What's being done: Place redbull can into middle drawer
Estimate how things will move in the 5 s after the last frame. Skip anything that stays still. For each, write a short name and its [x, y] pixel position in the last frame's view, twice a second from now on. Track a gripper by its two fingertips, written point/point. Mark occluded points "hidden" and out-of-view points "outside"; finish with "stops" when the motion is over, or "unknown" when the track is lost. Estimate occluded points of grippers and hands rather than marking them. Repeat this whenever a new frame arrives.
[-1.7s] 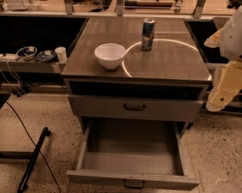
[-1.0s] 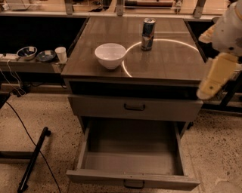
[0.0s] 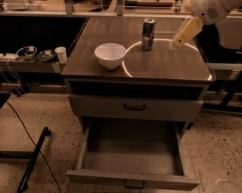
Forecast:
Red Bull can: [148, 34] [148, 34] [148, 34] [148, 34] [148, 34] [148, 34] [149, 33] [149, 31] [154, 27] [162, 20] [167, 25]
robot gripper: [171, 46]/[185, 7] [166, 42]/[180, 5] [155, 33]/[175, 8] [147, 34]/[161, 20] [140, 32]/[150, 24] [139, 26]/[147, 21] [140, 28]/[146, 24] [140, 31]/[146, 27] [144, 27]/[151, 21] [151, 22]/[158, 13] [155, 28]/[162, 18]

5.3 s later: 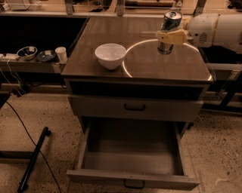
Red Bull can: [169, 32] [163, 62] [159, 81] [155, 95] [149, 123] [148, 127] [149, 134] [137, 139] [124, 138] [115, 139] [111, 144]
robot gripper: [157, 36]/[163, 26] [151, 66]/[156, 54] [148, 85]/[152, 74] [144, 99]/[148, 88] [140, 129]/[144, 115] [140, 131]/[144, 118] [140, 138]/[144, 127] [130, 143]/[134, 132] [117, 143]/[120, 131] [107, 144]/[111, 132] [104, 149]/[108, 136]

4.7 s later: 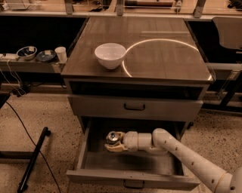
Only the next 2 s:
Red Bull can: [113, 141] [111, 145] [110, 148] [110, 149] [111, 150]
robot gripper: [105, 146]/[109, 134] [103, 150]/[107, 137] [102, 153]/[106, 138] [103, 158]/[108, 137] [106, 166]/[112, 132]

